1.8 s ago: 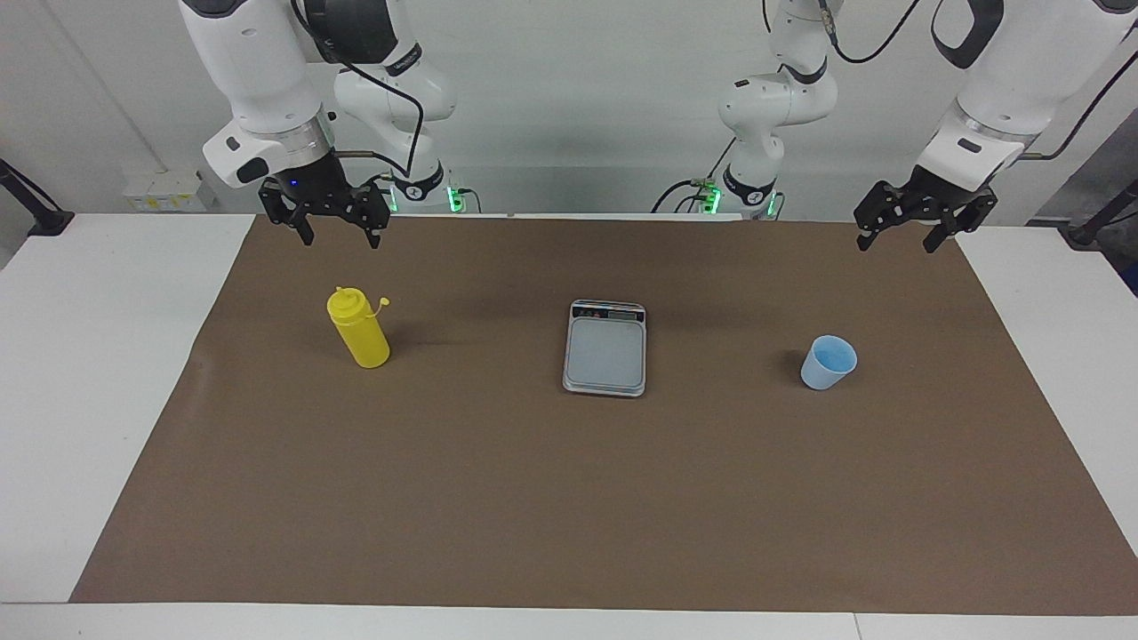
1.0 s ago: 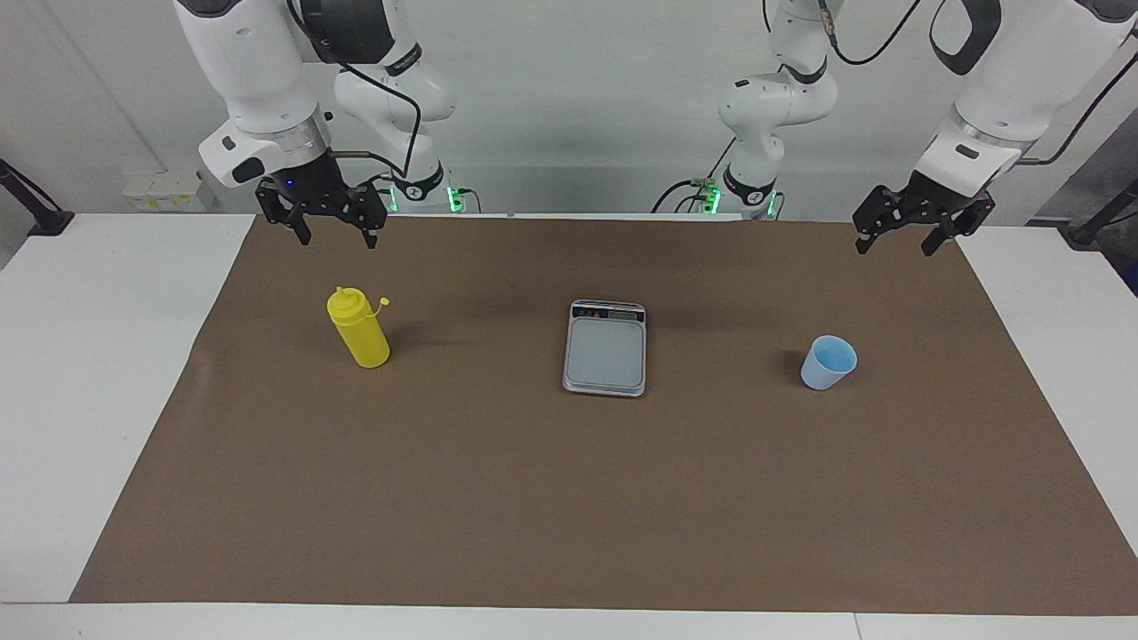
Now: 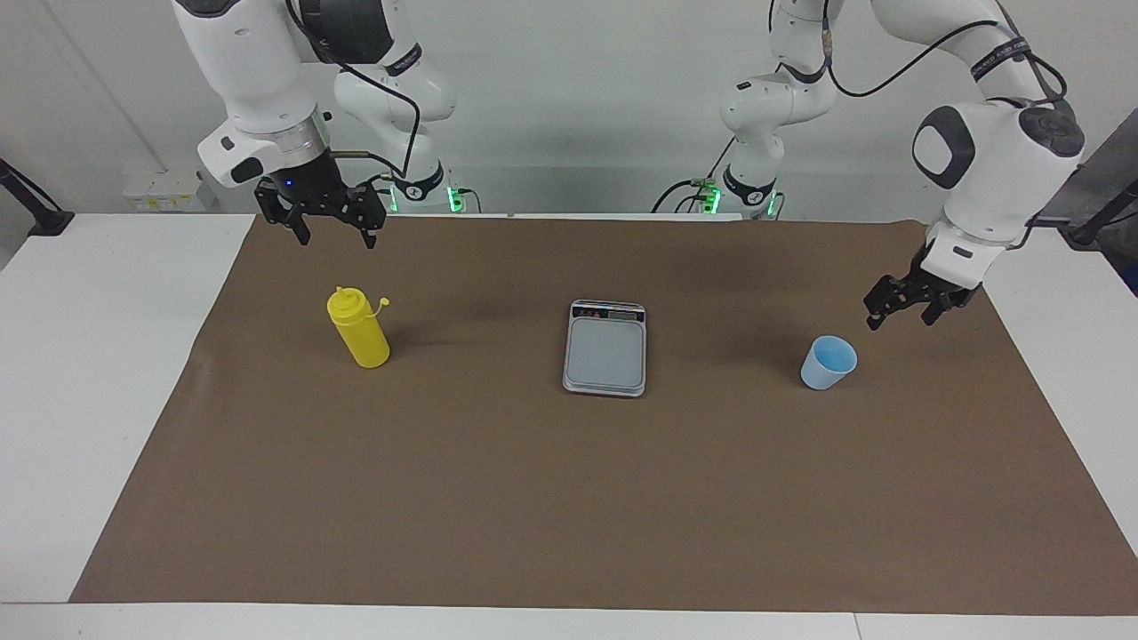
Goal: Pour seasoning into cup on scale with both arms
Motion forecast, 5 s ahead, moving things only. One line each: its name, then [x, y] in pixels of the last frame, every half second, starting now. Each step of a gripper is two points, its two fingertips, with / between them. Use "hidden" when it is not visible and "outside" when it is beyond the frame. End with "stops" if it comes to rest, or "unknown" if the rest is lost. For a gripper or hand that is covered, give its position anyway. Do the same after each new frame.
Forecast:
blue plastic cup: [829, 363] [829, 363] [829, 363] [831, 365] [849, 353] [823, 327] [699, 317] [627, 319] [617, 337] [618, 348] [619, 349]
robot's left gripper: [876, 326]/[927, 321] [852, 351]/[897, 343] [840, 364]/[881, 353] [840, 369]/[854, 366] [865, 357]/[867, 357] [856, 329]/[858, 328] [714, 321]/[716, 321] [643, 325]/[645, 324] [634, 343]/[636, 343] [632, 352]/[636, 352] [629, 354]/[672, 348]
robot's right gripper: [308, 240]/[369, 244] [308, 240]/[369, 244] [308, 240]/[369, 244] [308, 240]/[369, 244] [308, 240]/[369, 244] [308, 240]/[369, 244] [308, 240]/[369, 244] [293, 243]/[353, 249] [290, 242]/[335, 265] [279, 254]/[300, 290] [297, 284]/[309, 325]

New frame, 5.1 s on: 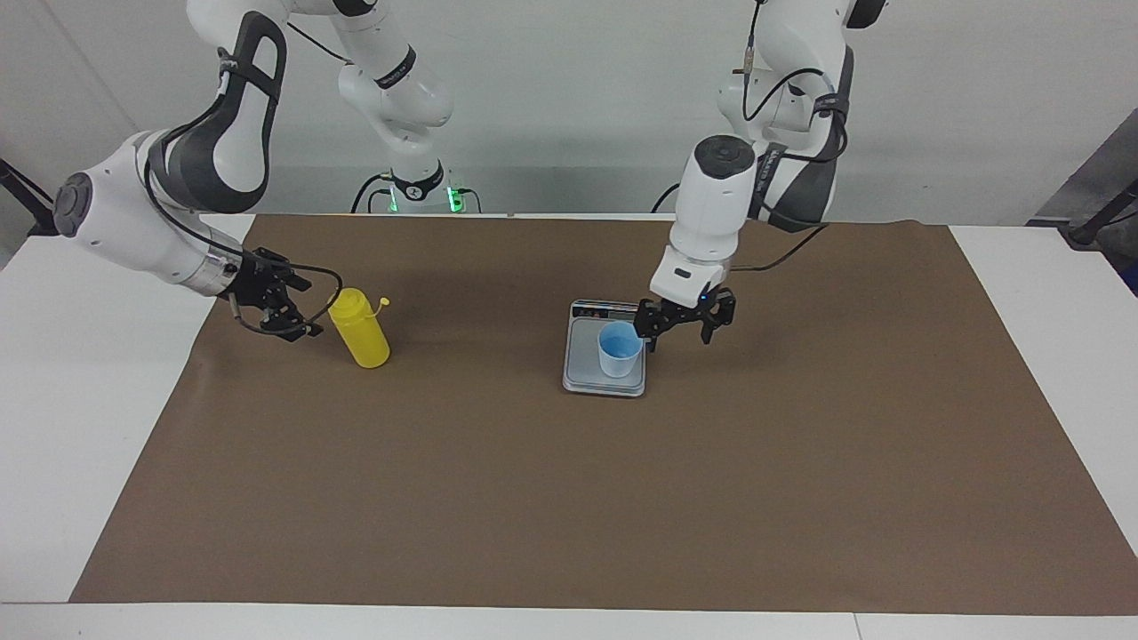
yellow squeeze bottle: [359, 329] [359, 329] [360, 329] [366, 328] [378, 332] [414, 340] [445, 349] [477, 360] [512, 377] [537, 389] [542, 388]
robot's left gripper: [653, 351]/[704, 342] [755, 315]/[811, 308] [843, 272]/[907, 272] [857, 255]/[920, 256] [870, 251]/[933, 253] stops
robot's right gripper: [307, 289]/[318, 330] [329, 306]/[334, 347] [360, 313]/[362, 354] [373, 317]/[372, 352] [384, 323]/[384, 350] [415, 333]/[414, 358] [453, 345]/[452, 370] [472, 355]/[471, 380] [511, 377]/[519, 398] [539, 385]/[551, 401] [533, 389]/[551, 403]

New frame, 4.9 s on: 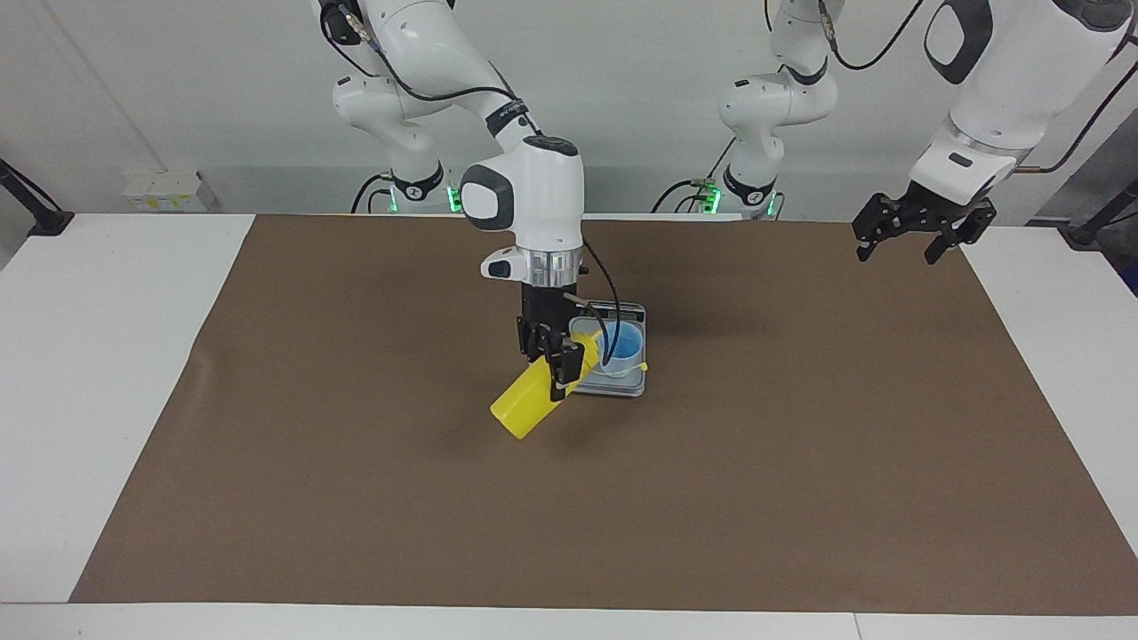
yellow squeeze bottle: [542, 388] [541, 390] [551, 391] [566, 390] [571, 387] [577, 383] [581, 381] [589, 367] [591, 346] [569, 341] [531, 345]
robot's right gripper: [539, 386]/[556, 400] [526, 394]/[545, 406] [545, 391]/[567, 402] [561, 391]/[585, 400] [561, 390]/[587, 399] [571, 387]/[599, 395] [577, 386]/[605, 393] [579, 373]/[602, 382] [589, 342]/[599, 356] [577, 338]/[577, 358] [539, 342]/[536, 367]

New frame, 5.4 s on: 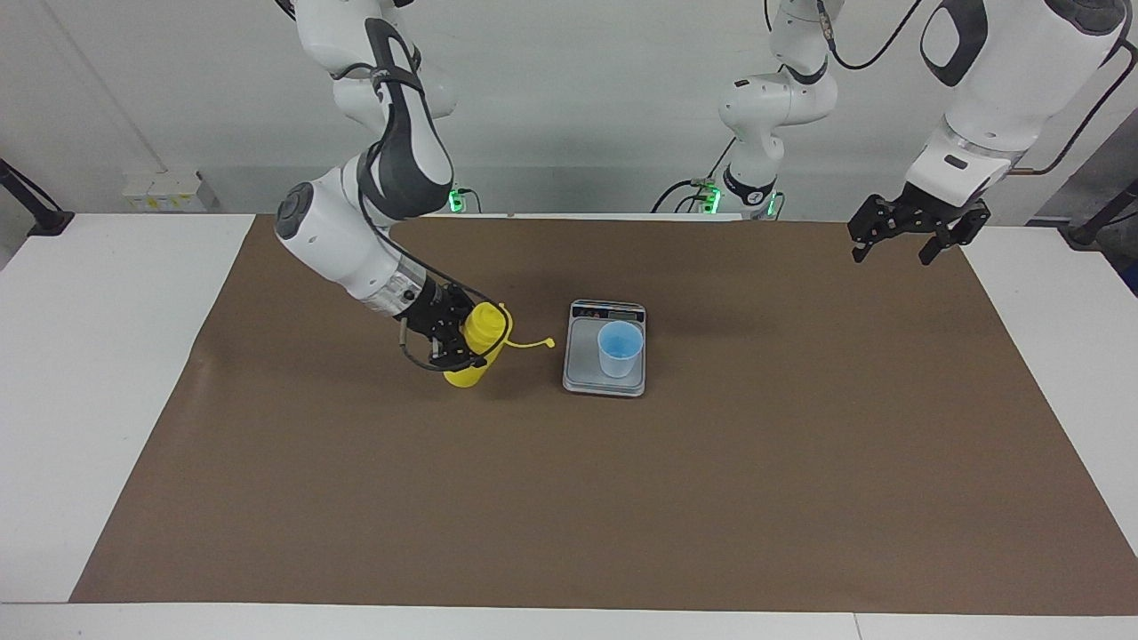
yellow squeeze bottle: [477, 345] [433, 333] [396, 328] [394, 335] stops
robot's right gripper: [486, 339]/[484, 365] [440, 328]/[438, 351] [405, 322]/[403, 344] [402, 315]/[401, 348] [377, 311]/[378, 348] [332, 300]/[343, 335] [340, 280]/[374, 302] [348, 273]/[398, 288] [314, 254]/[372, 262] [286, 243]/[346, 250] [295, 245]/[354, 251]

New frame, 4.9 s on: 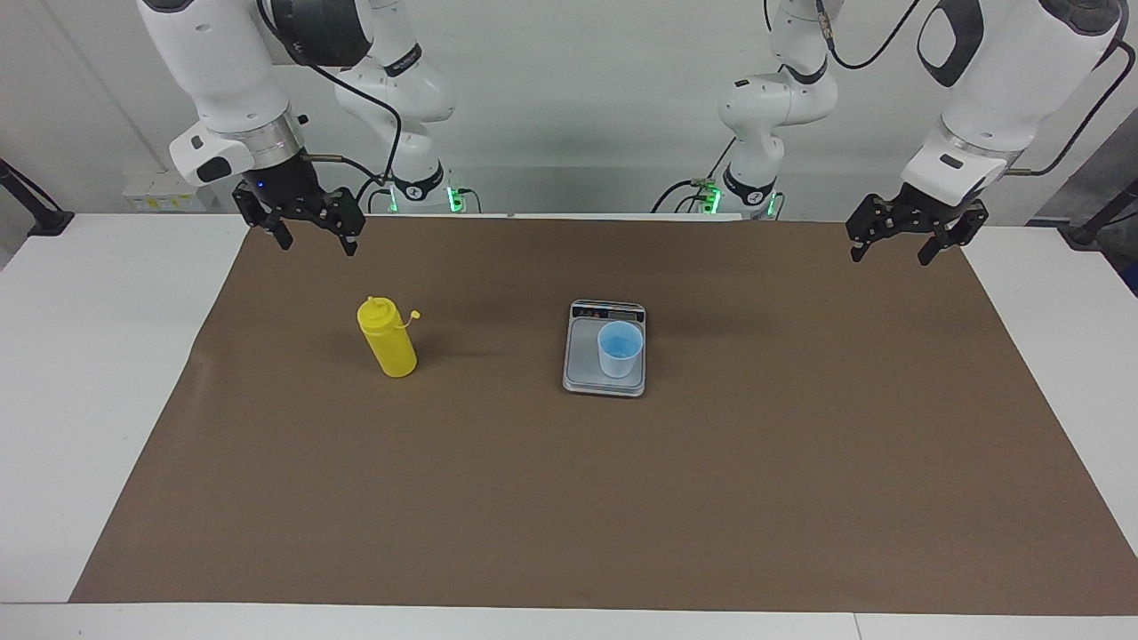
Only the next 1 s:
robot's right gripper: [290, 245]/[350, 251] [315, 250]/[375, 253] [316, 248]/[376, 252]

